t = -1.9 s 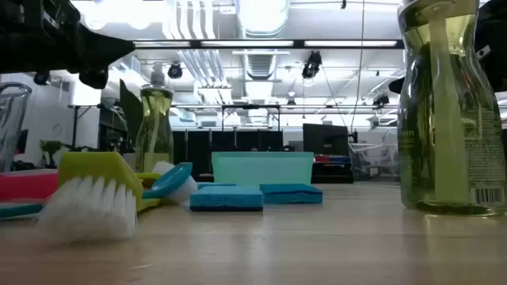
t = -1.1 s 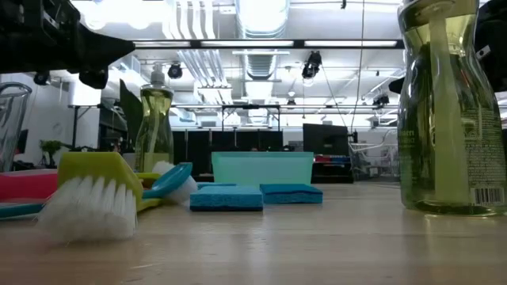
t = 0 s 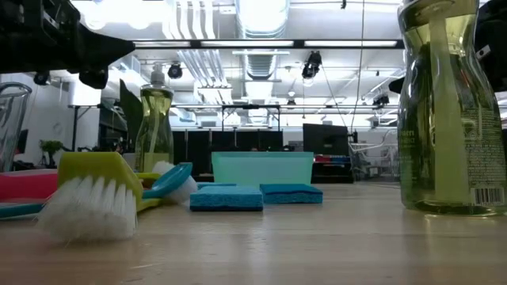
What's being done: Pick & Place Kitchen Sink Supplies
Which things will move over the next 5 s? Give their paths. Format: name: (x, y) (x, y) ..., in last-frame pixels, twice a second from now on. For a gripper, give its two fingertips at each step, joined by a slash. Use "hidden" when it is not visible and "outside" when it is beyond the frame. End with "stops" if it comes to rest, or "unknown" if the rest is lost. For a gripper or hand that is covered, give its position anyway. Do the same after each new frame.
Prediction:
robot's right gripper: (389, 86)/(389, 86) (388, 51)/(388, 51) outside outside outside outside outside outside outside/(440, 11) outside/(440, 6) outside/(439, 4)

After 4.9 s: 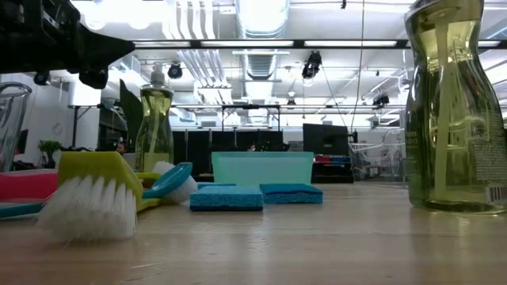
yellow dish soap bottle: (453, 96) (424, 70) (352, 63) (325, 71) (341, 78) (365, 81) (393, 109) (411, 129) (411, 133) stops
robot's right gripper: outside/(439, 5) outside outside (332, 27)/(338, 31) (351, 40)/(357, 42) (373, 46)/(380, 47) (394, 71)/(401, 72) (404, 89)/(411, 89) (402, 96)/(410, 96) (398, 95)/(408, 95) (398, 92)/(409, 92)

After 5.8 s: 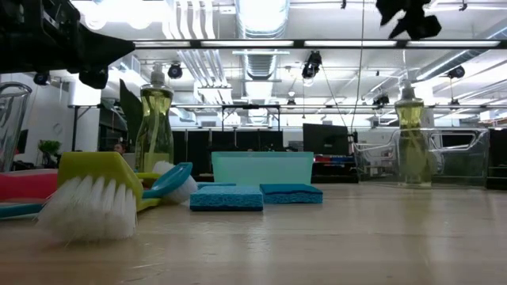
robot's right gripper: (382, 25)/(389, 36) outside outside outside outside outside outside outside outside outside outside

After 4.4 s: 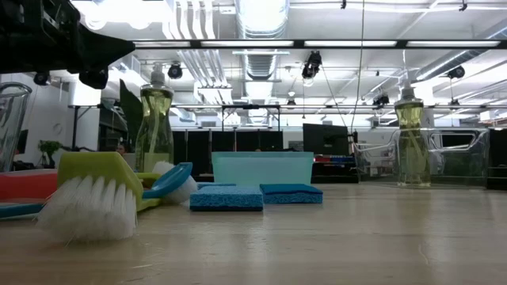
yellow dish soap bottle: hidden hidden hidden (492, 86) (428, 71) (375, 56) (385, 51) (397, 73) (421, 92) (441, 107) (449, 118)
robot's right gripper: outside outside outside outside outside/(440, 5) (391, 3)/(397, 8) outside/(396, 5) (393, 29)/(399, 32) (408, 45)/(414, 46) (432, 56)/(440, 57) (434, 72)/(441, 72)

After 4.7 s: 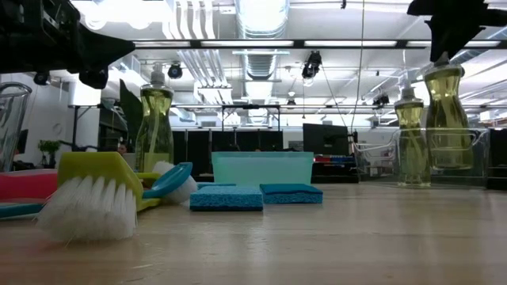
yellow dish soap bottle: (448, 113) (450, 122) (452, 130) stops
robot's right gripper: (434, 63)/(441, 63) (435, 78)/(443, 78) (434, 78)/(444, 78) (430, 69)/(438, 69) (423, 49)/(430, 50) (415, 37)/(418, 39) (402, 24)/(402, 24) (387, 2)/(387, 2) outside (337, 60)/(337, 60) (294, 76)/(294, 78)

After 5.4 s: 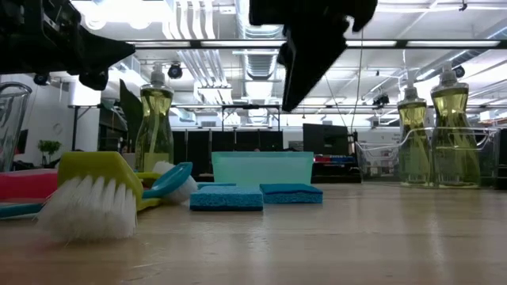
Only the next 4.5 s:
blue sponge: (291, 194) (291, 194) (291, 194) (288, 189) (285, 181) (275, 130) (261, 72) (256, 80) (259, 123) (269, 168)
robot's right gripper: (291, 109)/(287, 113) (301, 175)/(294, 169) (302, 196)/(294, 185) (298, 207)/(296, 203) (291, 177)/(291, 177) (283, 107)/(283, 108) (269, 47)/(269, 47) (260, 69)/(260, 69) (261, 119)/(261, 119) (267, 154)/(267, 154)

